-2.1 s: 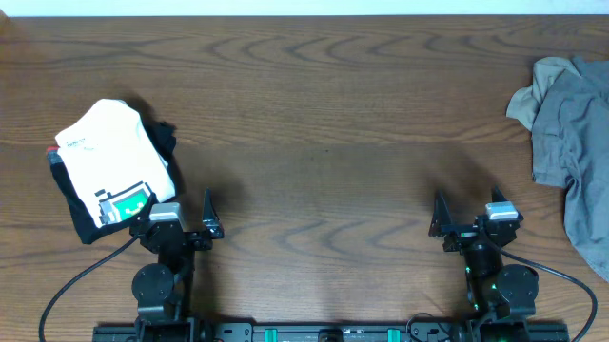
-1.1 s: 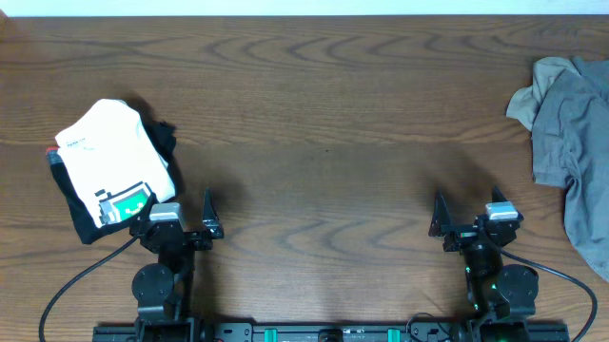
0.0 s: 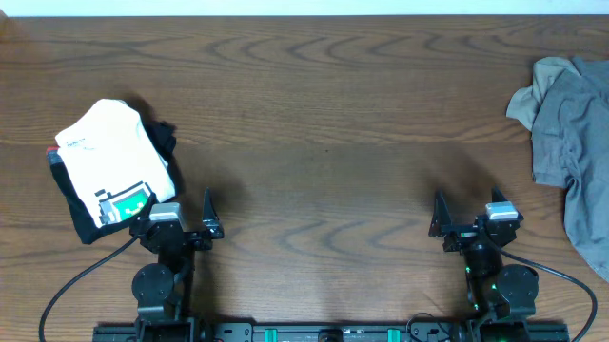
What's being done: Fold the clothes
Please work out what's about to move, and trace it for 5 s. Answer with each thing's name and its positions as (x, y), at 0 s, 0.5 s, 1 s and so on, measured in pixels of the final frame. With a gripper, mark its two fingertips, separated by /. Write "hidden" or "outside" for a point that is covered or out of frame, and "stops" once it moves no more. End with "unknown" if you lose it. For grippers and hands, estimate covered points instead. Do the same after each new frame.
gray shorts: (580, 152) (580, 152) (580, 152) (580, 152) (580, 152) (580, 152) (580, 151) (582, 146) (575, 142) (512, 161) (495, 160)
beige garment: (566, 119) (566, 119) (566, 119) (566, 119) (566, 119) (566, 119) (566, 119) (564, 121) (556, 133) (529, 157) (516, 161)
robot's left gripper: (157, 195)/(207, 191) (157, 195)/(207, 191) (159, 196)/(208, 191) (166, 198)/(215, 192) (178, 191)/(225, 186) (179, 191)/(225, 186) (179, 191)/(225, 186) (179, 189)/(225, 184) stops
robot's right gripper: (438, 192)/(490, 188) (438, 192)/(489, 189) (439, 192)/(489, 191) (444, 173)/(496, 174) (483, 128)/(536, 136) (518, 159)/(562, 173) (542, 172)/(550, 175) (576, 142)/(576, 142) (548, 93)/(548, 93) (388, 138)/(388, 138) (345, 158)/(360, 144)

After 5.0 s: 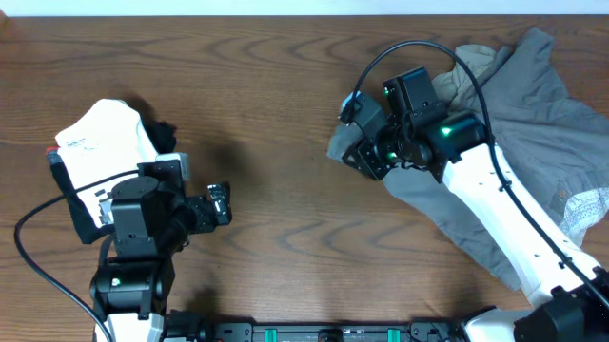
gray shorts: (495, 160) (493, 158) (493, 158) (493, 158) (488, 156) (466, 149) (423, 143) (398, 145) (373, 147) stops
beige garment: (516, 161) (514, 161) (514, 161) (514, 161) (510, 163) (491, 171) (438, 179) (405, 179) (373, 179) stops
robot's left gripper: (182, 187)/(229, 183) (262, 154)/(302, 163) (315, 150)/(350, 160) (327, 144)/(361, 152) (357, 154)/(358, 154) (342, 110)/(342, 110) (321, 85)/(322, 85) (277, 67)/(278, 67) (266, 99)/(267, 99) stops
robot's right gripper: (345, 158)/(360, 144) (439, 132)/(481, 126) (451, 149)/(494, 146) (451, 151)/(494, 148) (451, 154)/(494, 151) (490, 162)/(533, 172) (466, 204)/(503, 216) (446, 215)/(478, 227) (414, 238)/(442, 249) (398, 243)/(425, 252) (396, 239)/(409, 243)

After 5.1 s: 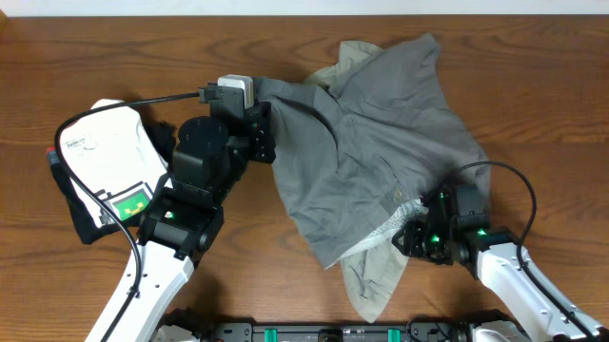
gray shorts: (374, 148) (386, 144) (407, 151) (408, 172) (402, 175) (402, 176) (401, 175) (400, 175) (397, 178) (390, 184) (390, 184)
beige garment: (368, 178) (402, 174) (497, 184) (559, 210) (558, 220) (558, 219) (561, 207) (565, 195) (566, 191) (563, 197) (563, 197)
robot's left gripper: (265, 100)/(266, 100) (265, 102)/(266, 102) (248, 125)/(249, 125) (234, 128)/(235, 128) (233, 137)/(234, 137) (224, 147)/(225, 147) stops
robot's right gripper: (393, 241)/(406, 245) (414, 234)/(414, 234) outside outside (552, 145)/(573, 158) (530, 174)/(552, 188) (522, 190)/(522, 190) outside outside outside (527, 134)/(535, 137)

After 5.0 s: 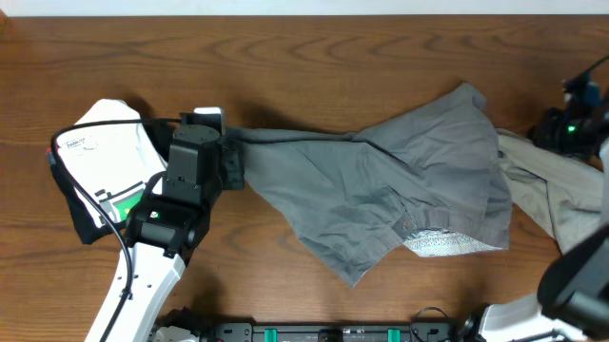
beige garment: (563, 197) (561, 196) (559, 192) (558, 175) (590, 138) (583, 138) stops
robot's left gripper: (222, 146)/(223, 146) (222, 146)/(223, 146) (222, 146)/(223, 146) (222, 146)/(223, 146) (222, 146)/(223, 146) (222, 146)/(223, 146) (220, 158)/(222, 158) (224, 144)/(225, 144) (216, 164)/(239, 164) (224, 178)/(246, 179) (225, 175)/(247, 175)
robot's right gripper: (527, 134)/(535, 137) (491, 165)/(508, 173) (488, 165)/(507, 173) (515, 148)/(515, 148) outside outside (512, 131)/(535, 141) (452, 183)/(473, 188) (462, 187)/(485, 191) (480, 120)/(506, 125) (450, 179)/(470, 182)

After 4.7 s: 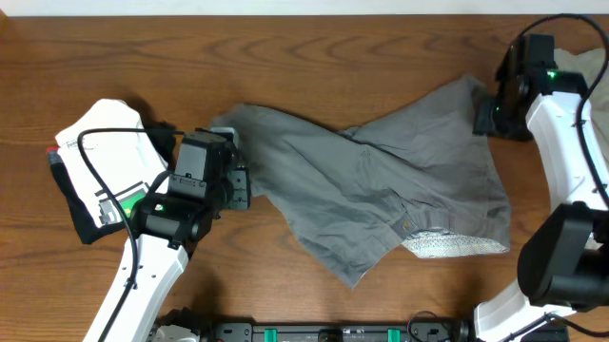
gray shorts: (383, 178) (383, 178) (392, 166) (411, 162) (414, 161) (414, 161) (418, 151) (421, 141) (423, 134) (423, 133) (427, 128)
robot's right gripper: (475, 132)/(498, 136) (440, 203)/(459, 208) (459, 175)/(481, 181) (487, 117)/(519, 124) (441, 176)/(470, 183) (419, 208)/(446, 215) (453, 147)/(483, 154) (452, 166)/(500, 174) (429, 216)/(471, 232) (436, 225)/(438, 226) (468, 186)/(468, 186)

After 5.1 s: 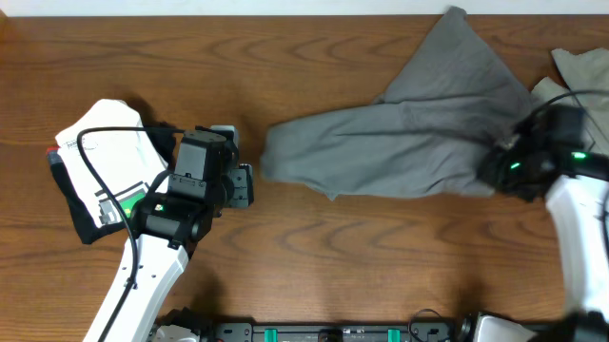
gray shorts: (428, 127) (438, 133) (452, 163) (459, 185) (459, 194) (459, 196) (459, 196) (459, 196) (446, 198) (384, 205) (381, 203)
robot's left gripper: (223, 173)/(250, 174) (235, 169)/(261, 171) (252, 167)/(277, 169) (309, 145)/(331, 152) (329, 130)/(353, 139) (352, 125)/(379, 136) (385, 111)/(410, 117) (400, 127)/(421, 133) (418, 145)/(418, 145) (365, 132)/(366, 132) (354, 142)/(358, 144)
robot's right gripper: (487, 168)/(487, 168) (513, 160)/(513, 160) (581, 205)/(581, 205) (579, 224)/(579, 224) (563, 229)/(576, 240) (533, 195)/(543, 202) (526, 202)/(536, 209) (525, 205)/(535, 211) (525, 207)/(534, 213) (511, 184)/(515, 186) (448, 145)/(454, 146)

